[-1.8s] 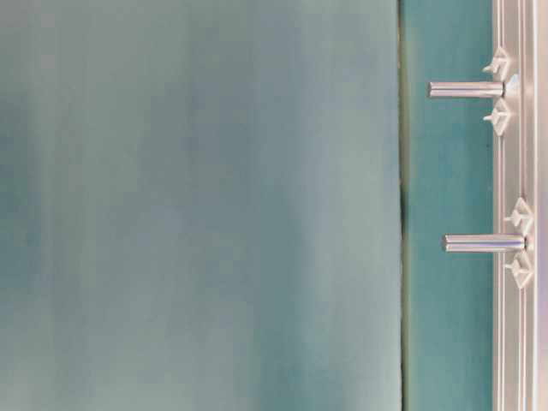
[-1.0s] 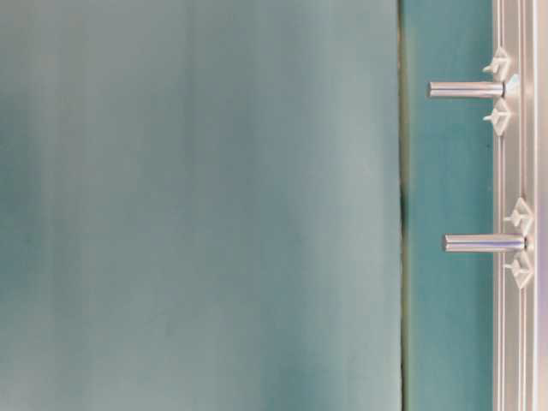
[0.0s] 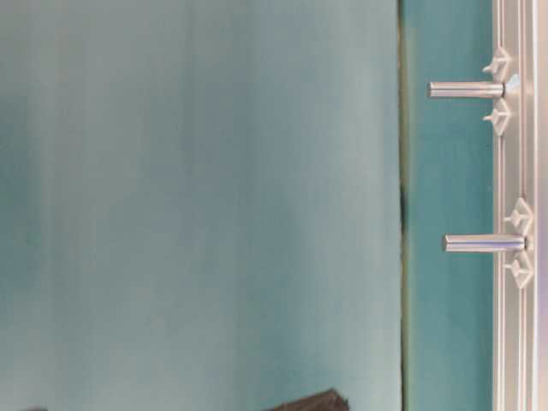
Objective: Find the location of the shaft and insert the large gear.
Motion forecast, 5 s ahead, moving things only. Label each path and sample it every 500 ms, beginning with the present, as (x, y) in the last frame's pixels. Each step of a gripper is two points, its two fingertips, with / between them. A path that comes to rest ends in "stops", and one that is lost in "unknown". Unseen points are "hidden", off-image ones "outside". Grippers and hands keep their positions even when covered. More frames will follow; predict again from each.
black robot gripper: (347, 404)/(335, 394) (417, 381)/(407, 368) (479, 357)/(472, 345) (535, 332)/(531, 323) outside outside outside outside outside outside outside

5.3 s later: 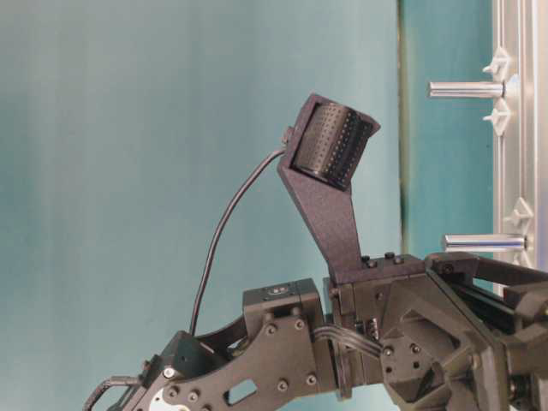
large blue gear: hidden hidden hidden hidden (535, 267) (453, 214) (355, 164) (321, 125) (329, 92) (360, 82) (392, 84)
black robot gripper: outside outside outside outside (534, 283)/(526, 264) (446, 222)/(435, 209) (347, 174)/(340, 163) (315, 133)/(309, 124) (324, 97)/(319, 90) (356, 85)/(351, 80) (388, 86)/(382, 82)

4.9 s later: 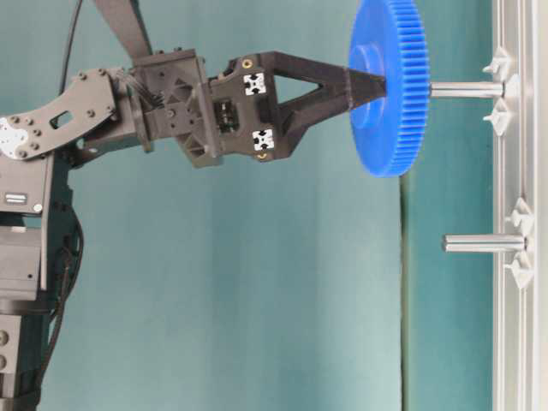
large blue gear: (390, 84) (408, 82) (429, 83) (430, 82) (429, 86) (428, 87) (428, 87) (428, 87) (428, 87) (428, 87) (451, 87)
black robot gripper: (385, 86)/(379, 82) (405, 83)/(398, 80) (428, 82)/(420, 80) (429, 80)/(421, 79) (426, 85)/(419, 83) (426, 87)/(418, 85) (426, 87)/(418, 85) (426, 87)/(418, 85) (424, 86)/(416, 84) (414, 82)/(407, 81) (388, 76)/(380, 76)

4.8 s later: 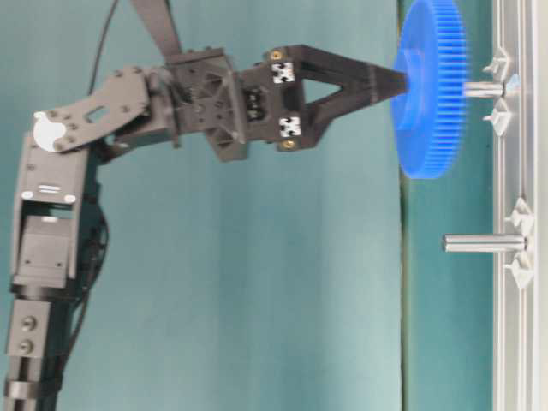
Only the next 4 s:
large blue gear: (430, 87) (486, 87) stops
black robot gripper: (407, 82)/(398, 81) (356, 65)/(349, 68) (358, 70)/(351, 72) (361, 76)/(354, 78) (361, 77)/(354, 78) (360, 76)/(354, 78) (360, 81)/(351, 83) (360, 86)/(348, 88) (360, 90)/(346, 92)

